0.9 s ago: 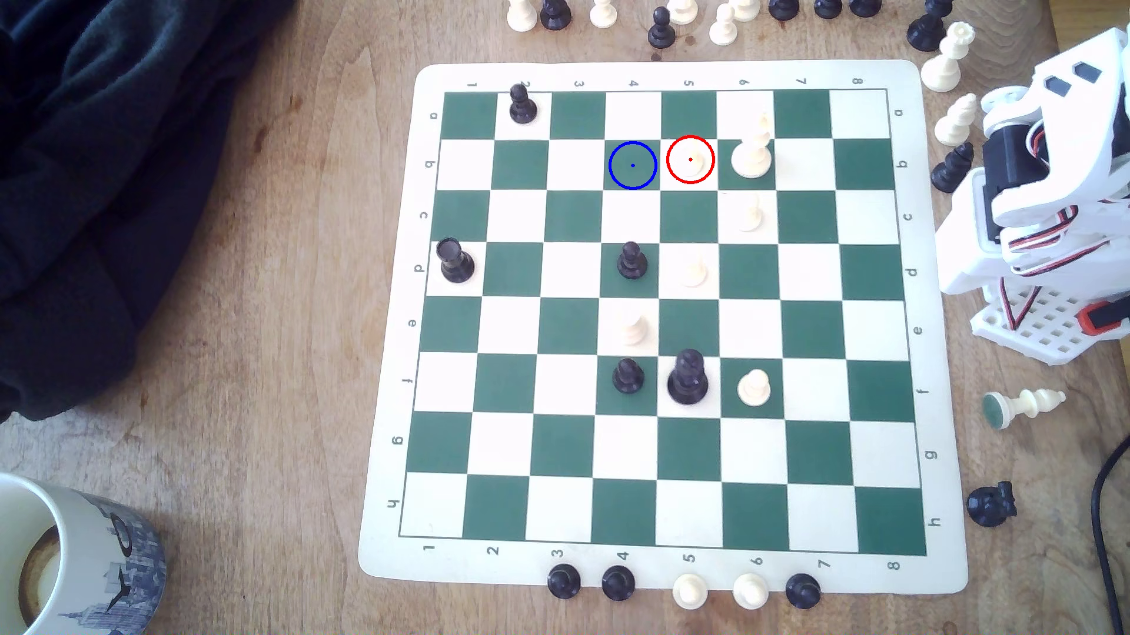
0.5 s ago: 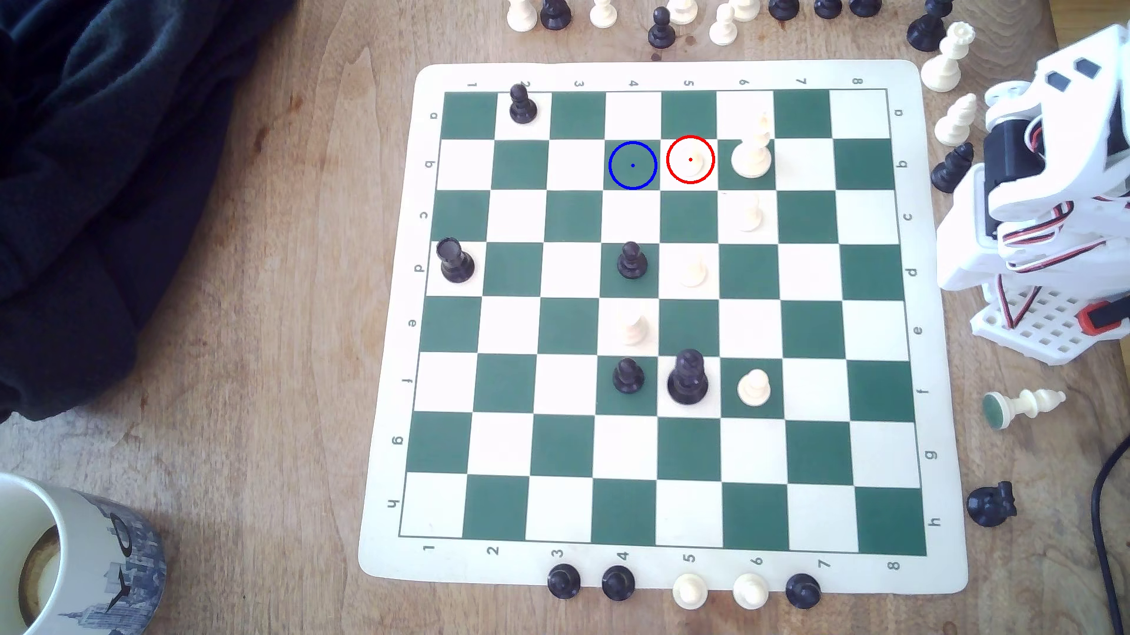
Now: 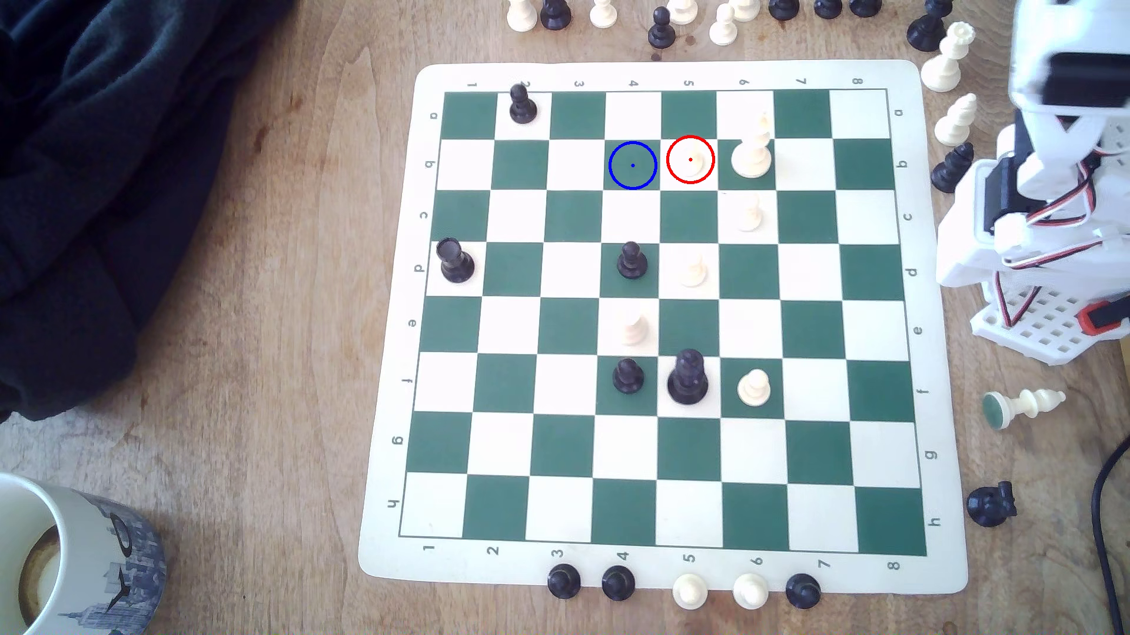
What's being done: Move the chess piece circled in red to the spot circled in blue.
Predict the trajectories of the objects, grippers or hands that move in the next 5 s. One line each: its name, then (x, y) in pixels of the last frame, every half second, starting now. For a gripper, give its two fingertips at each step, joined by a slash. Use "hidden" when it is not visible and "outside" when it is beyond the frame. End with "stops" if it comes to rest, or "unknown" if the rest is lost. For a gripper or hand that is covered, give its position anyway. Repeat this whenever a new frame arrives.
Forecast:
gripper: outside outside (718, 55)/(719, 53) (691, 94)/(707, 68) (671, 128)/(685, 103) (680, 152)/(695, 124) (677, 153)/(692, 126) (672, 158)/(686, 132) (668, 163)/(677, 146) (668, 165)/(672, 156) (682, 145)/(686, 136)

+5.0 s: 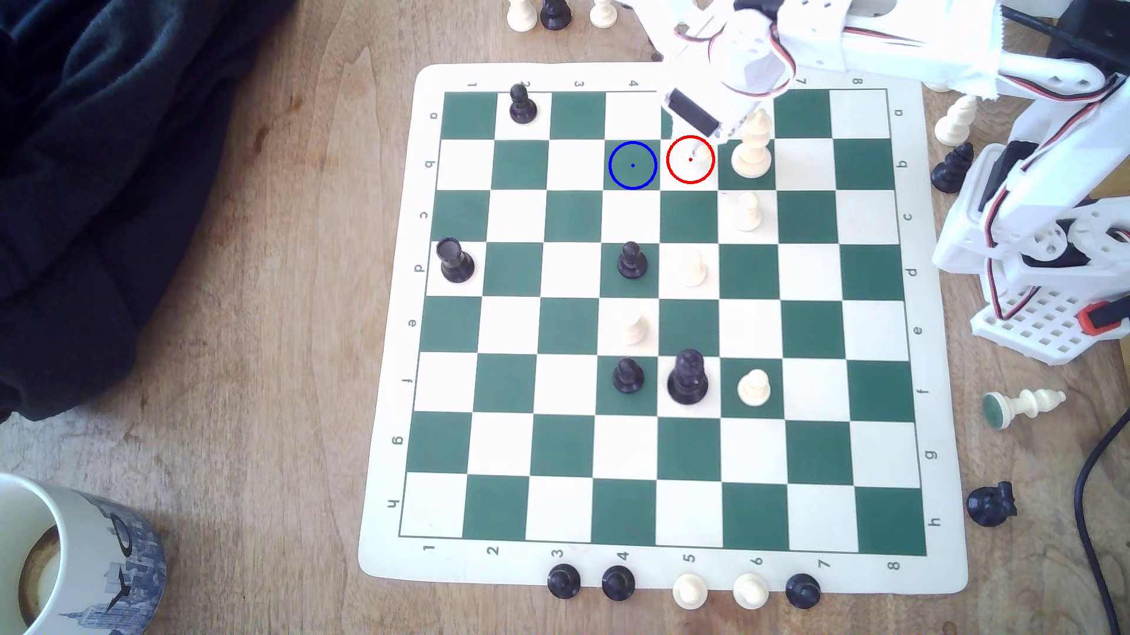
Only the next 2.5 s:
white pawn: (697, 150) (676, 153) (655, 157) (634, 161) stops
gripper: (682, 145)/(686, 136) (634, 142)/(638, 133) (615, 156)/(619, 147) (616, 165)/(620, 157) (617, 168)/(621, 160) (617, 168)/(631, 137)

